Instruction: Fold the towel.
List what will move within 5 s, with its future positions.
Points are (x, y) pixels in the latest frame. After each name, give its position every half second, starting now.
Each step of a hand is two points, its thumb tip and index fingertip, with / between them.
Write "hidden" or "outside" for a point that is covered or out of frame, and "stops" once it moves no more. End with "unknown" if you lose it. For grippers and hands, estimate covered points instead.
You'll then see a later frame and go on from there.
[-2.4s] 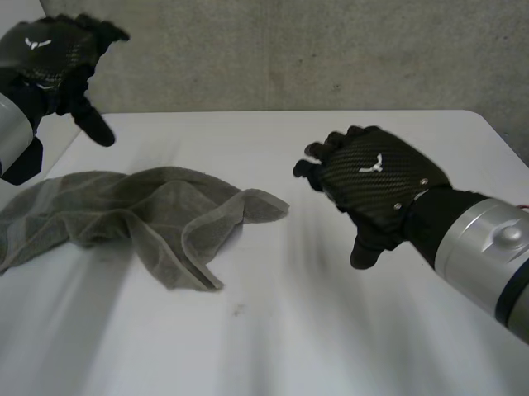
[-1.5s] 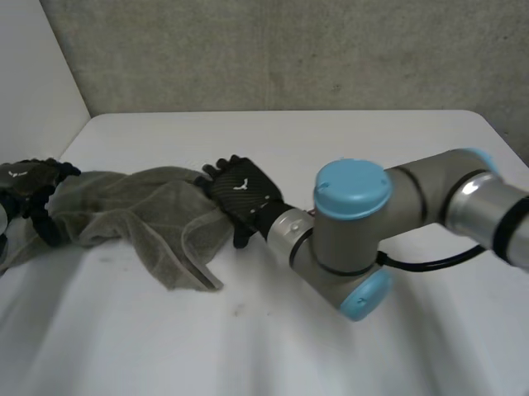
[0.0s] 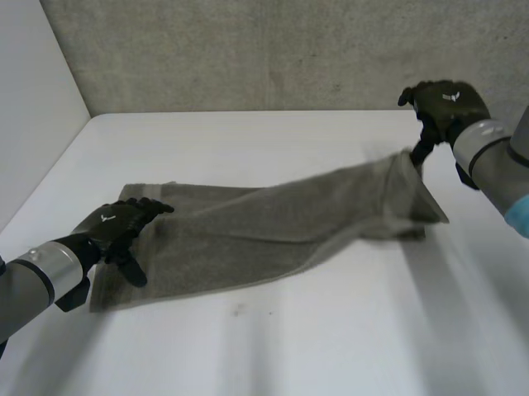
gray towel: (256, 233) (254, 236) (254, 236) (258, 236) (261, 234) (260, 235) (260, 236) (260, 236) (262, 234) (264, 235) (264, 241)
left robot hand: (141, 282)/(172, 210) (126, 295)/(156, 218) (117, 307)/(147, 229) (118, 309)/(148, 229) (118, 310)/(149, 229) (112, 314)/(139, 248) (105, 318)/(130, 266) (114, 309)/(134, 263) (118, 294)/(134, 262) (113, 284)/(130, 264) (111, 294)/(133, 267)
right robot hand: (415, 160)/(401, 103) (409, 233)/(385, 181) (412, 264)/(384, 220) (417, 255)/(396, 216) (424, 243)/(402, 208) (424, 244)/(405, 214) (425, 245)/(409, 219) (424, 248)/(408, 223) (424, 249)/(408, 226) (427, 258)/(410, 234) (431, 272)/(411, 248)

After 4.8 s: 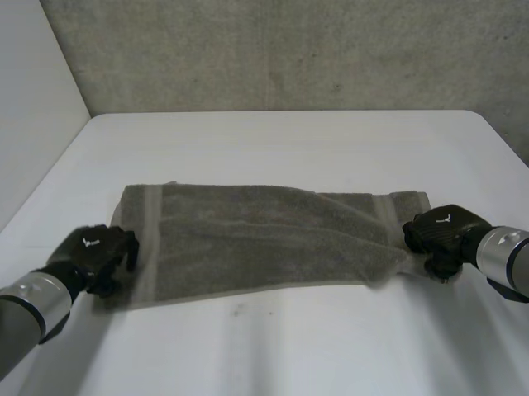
gray towel: (264, 241) (264, 241) (264, 241) (265, 241) (266, 240) (267, 237) (267, 234) (268, 231) (286, 90) (272, 219) (272, 220)
left robot hand: (110, 291)/(131, 267) (114, 298)/(135, 267) (118, 305)/(138, 267) (121, 307)/(140, 265) (121, 292)/(136, 252) (117, 275)/(131, 243) (112, 258)/(126, 235) (108, 242)/(121, 226) outside (123, 276)/(141, 253) (110, 276)/(134, 236)
right robot hand: (432, 271)/(412, 247) (430, 274)/(410, 249) (428, 276)/(407, 252) (426, 279)/(406, 255) (426, 281)/(405, 257) (428, 266)/(408, 242) (431, 250)/(412, 227) (433, 234)/(415, 212) (476, 70)/(459, 62) (413, 265)/(396, 245) (424, 255)/(408, 235)

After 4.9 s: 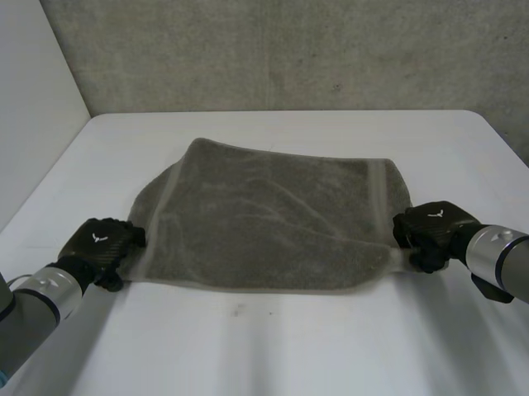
gray towel: (271, 221) (275, 214) (279, 207) (280, 157) (284, 69) (286, 132) (287, 232) (287, 176) (285, 17) (268, 191) (282, 250)
left robot hand: (117, 286)/(141, 245) (83, 233)/(105, 200) (50, 180)/(69, 156) (58, 129)/(74, 108) (88, 68)/(102, 47) (86, 155)/(102, 134) (76, 278)/(95, 258) outside outside (115, 216)/(127, 198) (91, 281)/(111, 261)
right robot hand: (417, 264)/(402, 243) (448, 220)/(432, 201) (478, 175)/(463, 158) (475, 145)/(460, 124) (444, 122)/(428, 95) (454, 198)/(432, 172) (473, 299)/(445, 275) outside outside (408, 218)/(390, 194) (452, 274)/(426, 253)

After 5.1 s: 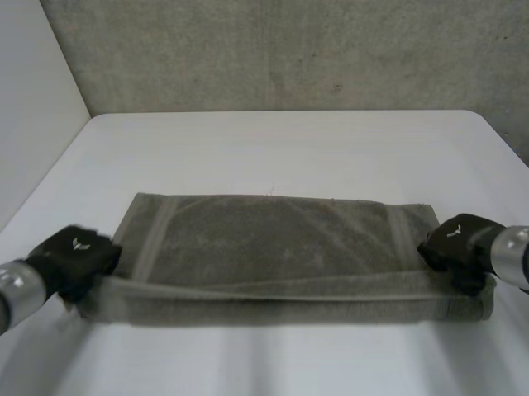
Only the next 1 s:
gray towel: (285, 262) (288, 249) (288, 240)
left robot hand: (87, 294)/(107, 274) (120, 223)/(140, 194) (130, 182)/(154, 131)
right robot hand: (460, 285)/(433, 265) (454, 229)/(438, 194) (461, 172)/(450, 111)

